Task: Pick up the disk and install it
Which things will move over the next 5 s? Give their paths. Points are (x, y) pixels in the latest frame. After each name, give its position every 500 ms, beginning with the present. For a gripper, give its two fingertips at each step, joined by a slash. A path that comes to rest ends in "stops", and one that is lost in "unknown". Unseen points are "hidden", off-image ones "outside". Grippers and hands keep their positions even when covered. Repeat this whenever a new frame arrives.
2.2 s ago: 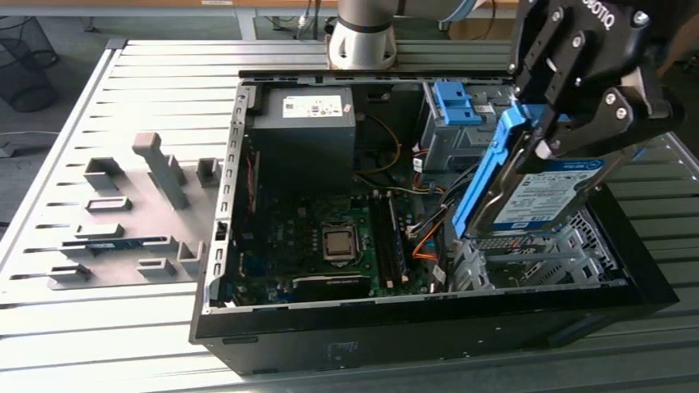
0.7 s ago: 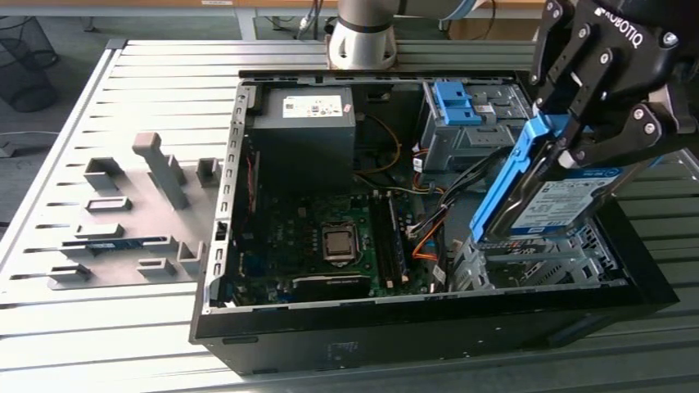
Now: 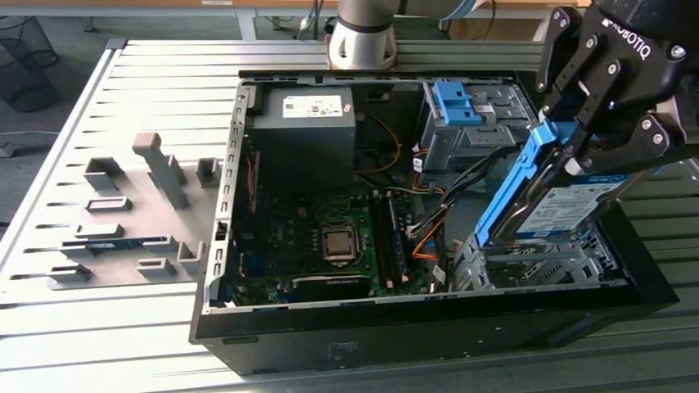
hard disk in blue caddy: (566, 187) (564, 191) (563, 196) (561, 199) (559, 202) (557, 205) (552, 212) (541, 227) (530, 242) (520, 257) (516, 263)
gripper: (544, 150)/(558, 175) (545, 154)/(559, 179) (544, 158)/(557, 183) (542, 162)/(555, 187) (538, 168)/(550, 192) (537, 168)/(550, 193) (537, 167)/(551, 194) (532, 166)/(551, 202) (528, 173)/(545, 208) (528, 188)/(536, 205) (531, 196)/(532, 198)

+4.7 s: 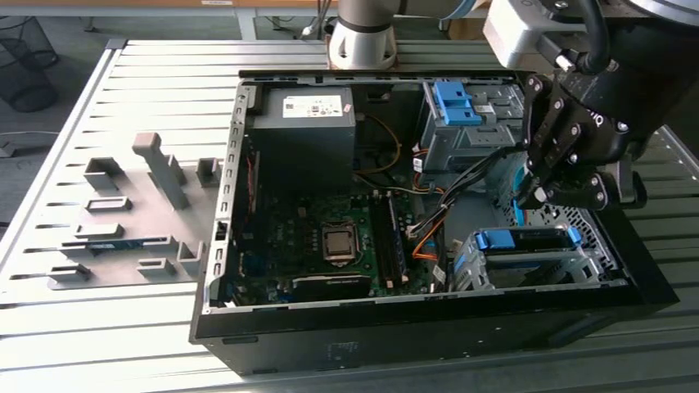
gripper: (529, 191)/(534, 203) (531, 197)/(531, 197) (531, 197)/(531, 198) (527, 203)/(527, 203) (523, 208)/(523, 209) (519, 213)/(519, 213) (519, 213)/(519, 214) (519, 213)/(519, 214) (519, 213)/(520, 214) (532, 213)/(532, 213) (550, 210)/(550, 211)

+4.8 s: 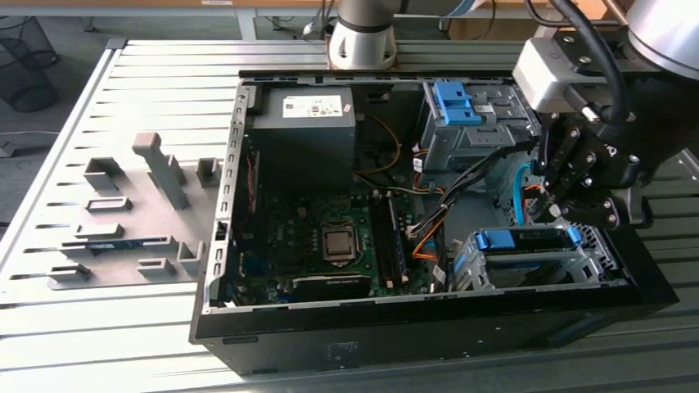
gripper: (544, 212)/(544, 212) (553, 208)/(553, 209) (557, 203)/(558, 203) (553, 191)/(557, 197) (554, 184)/(560, 195) (557, 183)/(564, 194) (555, 183)/(562, 194) (553, 184)/(560, 195) (554, 188)/(559, 197) stops

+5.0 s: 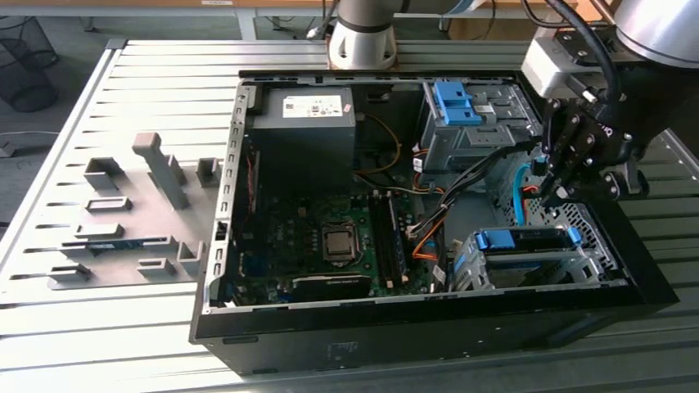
gripper: (551, 192)/(554, 197) (551, 198)/(553, 203) (547, 205)/(549, 210) (544, 206)/(547, 211) (545, 211)/(547, 216) (545, 213)/(548, 218) (547, 216)/(549, 221) stops

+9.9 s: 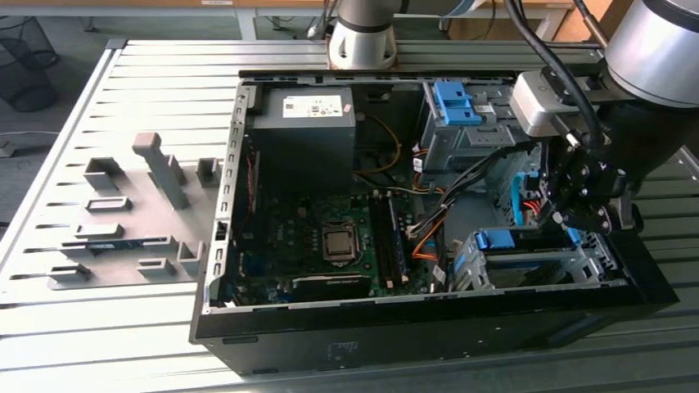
gripper: (549, 215)/(554, 223) (551, 218)/(552, 219) (551, 218)/(551, 218) (551, 218)/(551, 218) (550, 218)/(550, 218) (549, 217)/(549, 218) (555, 210)/(556, 210) (558, 206)/(559, 206) (550, 206)/(550, 207) (543, 207)/(544, 207) (542, 207)/(542, 207)

